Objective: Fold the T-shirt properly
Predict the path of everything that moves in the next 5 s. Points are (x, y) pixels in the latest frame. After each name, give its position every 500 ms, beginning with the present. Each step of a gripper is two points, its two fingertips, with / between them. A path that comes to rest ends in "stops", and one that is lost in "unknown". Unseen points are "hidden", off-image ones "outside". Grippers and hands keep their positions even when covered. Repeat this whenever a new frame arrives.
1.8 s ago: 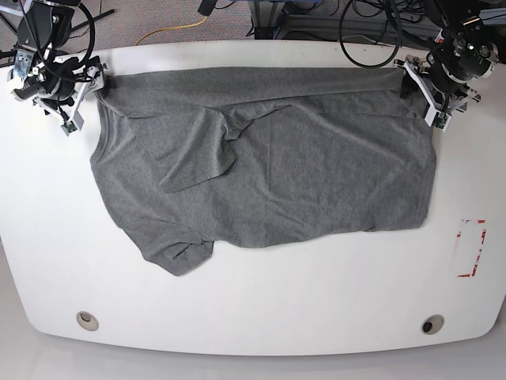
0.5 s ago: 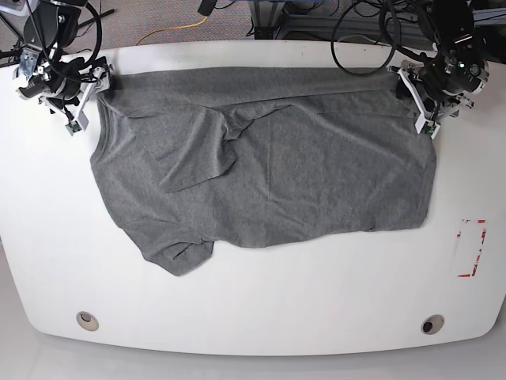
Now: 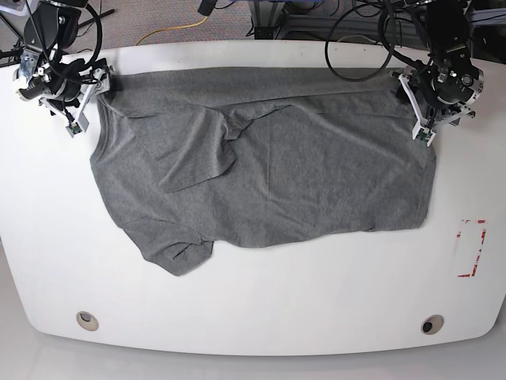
robot's left gripper: (429, 112)/(406, 102) (426, 108)/(421, 105) (432, 116)/(431, 116) (438, 115)/(423, 108) (416, 121)/(402, 112) (405, 112)/(392, 101) (421, 111)/(407, 101) (418, 109)/(405, 99) (416, 106)/(415, 106) (417, 113)/(417, 112) (448, 130)/(447, 130)
robot's right gripper: (110, 91)/(83, 101) (111, 92)/(84, 101) (113, 91)/(86, 100) (113, 91)/(86, 100) (117, 93)/(90, 102) (118, 93)/(91, 101) (118, 93)/(91, 101) (118, 93)/(91, 101) (116, 93)/(93, 101) (106, 96)/(103, 97) (106, 96)/(102, 97)

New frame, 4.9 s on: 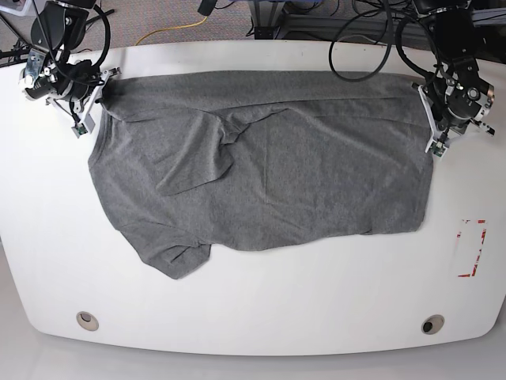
robot's left gripper: (443, 125)/(442, 125) (463, 148)/(462, 148) (469, 151)/(461, 145) (429, 120)/(417, 112) (436, 108)/(425, 100) (466, 119)/(455, 110) (478, 129)/(466, 121) (443, 116)/(430, 111) (441, 110)/(418, 100) (443, 103)/(421, 94) (432, 103)/(430, 102)
robot's right gripper: (106, 96)/(103, 97) (106, 96)/(103, 97) (108, 96)/(101, 98) (116, 94)/(98, 99) (109, 99)/(105, 100) stops

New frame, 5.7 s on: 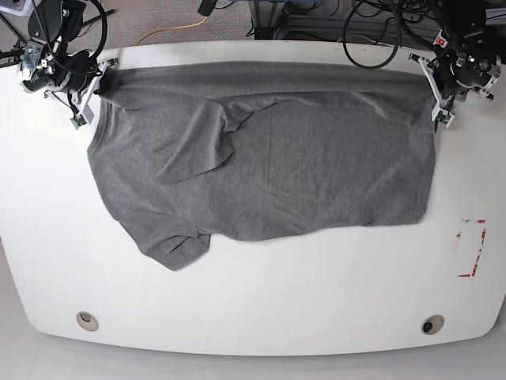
grey T-shirt: (260, 153) (263, 148) (266, 143) (268, 139) stops
robot's left gripper: (438, 90)/(437, 89) (458, 81)/(447, 76) (494, 90)/(475, 84) (486, 104)/(467, 98) (485, 126)/(464, 122) (473, 147)/(452, 141) (459, 164)/(438, 158) (460, 165)/(439, 159) (460, 165)/(439, 158) (450, 191)/(427, 185) (445, 204)/(422, 200)
robot's right gripper: (103, 87)/(102, 88) (109, 78)/(92, 84) (106, 79)/(82, 88) (111, 89)/(85, 98) (105, 126)/(79, 135) (103, 147)/(77, 153) (137, 188)/(114, 193) (139, 230)/(117, 233) (145, 219)/(125, 220) (155, 221)/(155, 221) (156, 220)/(155, 220)

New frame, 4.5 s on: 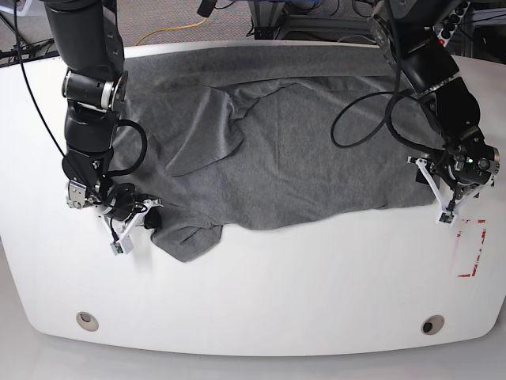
grey T-shirt: (268, 139) (268, 139) (268, 139) (268, 139) (269, 140) (268, 135) (267, 119) (275, 101) (281, 93) stops
robot's left gripper: (450, 191)/(427, 185) (445, 204)/(422, 200) (441, 206)/(419, 203) (428, 204)/(423, 203) (430, 212)/(429, 211) (433, 202)/(432, 202) (443, 167)/(441, 167) (459, 123)/(458, 122) (458, 110)/(457, 110) (471, 119)/(451, 112) (471, 106)/(449, 99)
robot's right gripper: (155, 221)/(155, 221) (156, 220)/(155, 220) (156, 220)/(155, 220) (156, 220)/(155, 220) (144, 226)/(143, 227) (126, 226)/(125, 226) (111, 188)/(111, 188) (101, 136)/(100, 136) (120, 113)/(118, 114) (185, 128)/(159, 142) (203, 128)/(194, 134)

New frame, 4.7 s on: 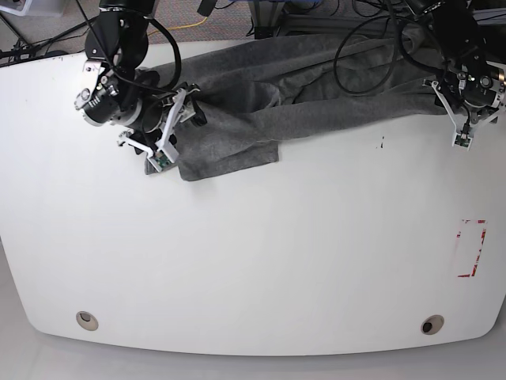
grey T-shirt: (281, 93) (284, 92) (288, 96) (274, 137) (266, 150) stops
robot's left gripper: (472, 115)/(451, 109) (466, 90)/(445, 81) (456, 86)/(441, 79) (429, 147)/(416, 139) (416, 163)/(402, 155) (429, 166)/(405, 153) (415, 106)/(395, 89) (409, 90)/(391, 70) (401, 86)/(384, 65) (408, 83)/(393, 62) (400, 78)/(398, 76)
robot's right gripper: (199, 124)/(173, 139) (201, 120)/(194, 125) (202, 127)/(196, 130) (163, 158)/(158, 160) (144, 165)/(138, 166) stops

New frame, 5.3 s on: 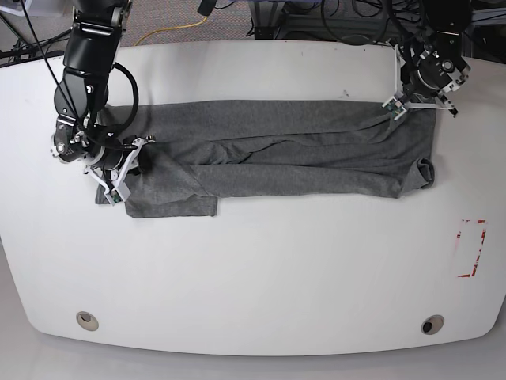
robot's left gripper: (409, 89)/(407, 87) (448, 133)/(446, 131) (454, 165)/(451, 163) (460, 180)/(447, 172) (480, 199)/(462, 192) (468, 194)/(449, 187) (457, 193)/(438, 186) (457, 190)/(439, 184) (457, 213)/(427, 206) (432, 213)/(398, 208) (418, 202)/(387, 191)
robot's right gripper: (146, 165)/(141, 167) (146, 165)/(141, 167) (147, 165)/(141, 167) (147, 165)/(141, 167) (143, 164)/(137, 167) (138, 187)/(116, 195) (140, 209)/(116, 210) (151, 206)/(133, 207) (138, 212)/(138, 212) (137, 217)/(136, 217) (137, 210)/(137, 210)

